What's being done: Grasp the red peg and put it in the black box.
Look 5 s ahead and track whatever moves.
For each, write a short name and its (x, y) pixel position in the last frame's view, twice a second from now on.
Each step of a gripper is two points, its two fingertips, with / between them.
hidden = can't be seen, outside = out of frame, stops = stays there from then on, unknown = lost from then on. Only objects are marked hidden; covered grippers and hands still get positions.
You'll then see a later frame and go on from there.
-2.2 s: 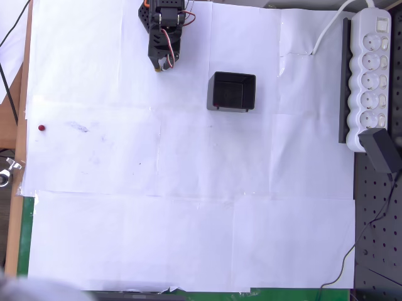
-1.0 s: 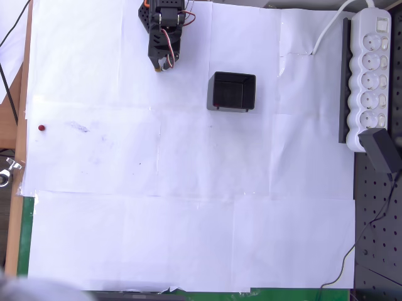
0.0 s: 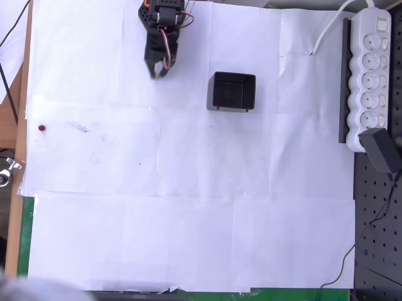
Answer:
black robot gripper: (153, 78)/(159, 78) (115, 88)/(120, 89) (77, 97)/(82, 100) (56, 97)/(69, 114) (49, 101)/(69, 121) (42, 105)/(69, 129) (34, 110)/(68, 136) (30, 118)/(65, 143) (32, 124)/(68, 148) stops

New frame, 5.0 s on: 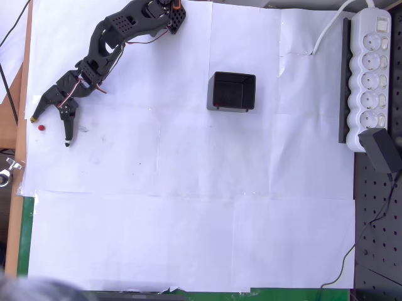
red peg: (41, 128) (41, 128) (41, 128) (41, 126) (39, 123) (44, 118) (55, 111) hidden (178, 106) (221, 89) (232, 99)
black robot gripper: (33, 120)/(67, 145) (32, 121)/(67, 146) (32, 121)/(62, 145) (32, 121)/(50, 139) (32, 121)/(38, 129) (38, 118)/(43, 124) (59, 109)/(66, 114) (102, 100)/(111, 104) (173, 105)/(183, 106) (216, 90)/(225, 87) (227, 91)/(260, 86)

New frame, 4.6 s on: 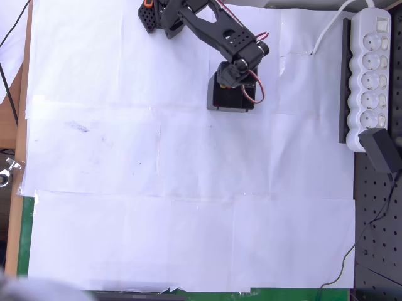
red peg: (228, 85) (232, 102) (226, 102) (220, 101) stops
black robot gripper: (223, 86)/(232, 83) (229, 93)/(267, 87) (198, 88)/(220, 85) (168, 84)/(173, 82) (161, 83)/(166, 82) (153, 83)/(159, 82) (152, 73)/(158, 73) (156, 70)/(162, 69) stops

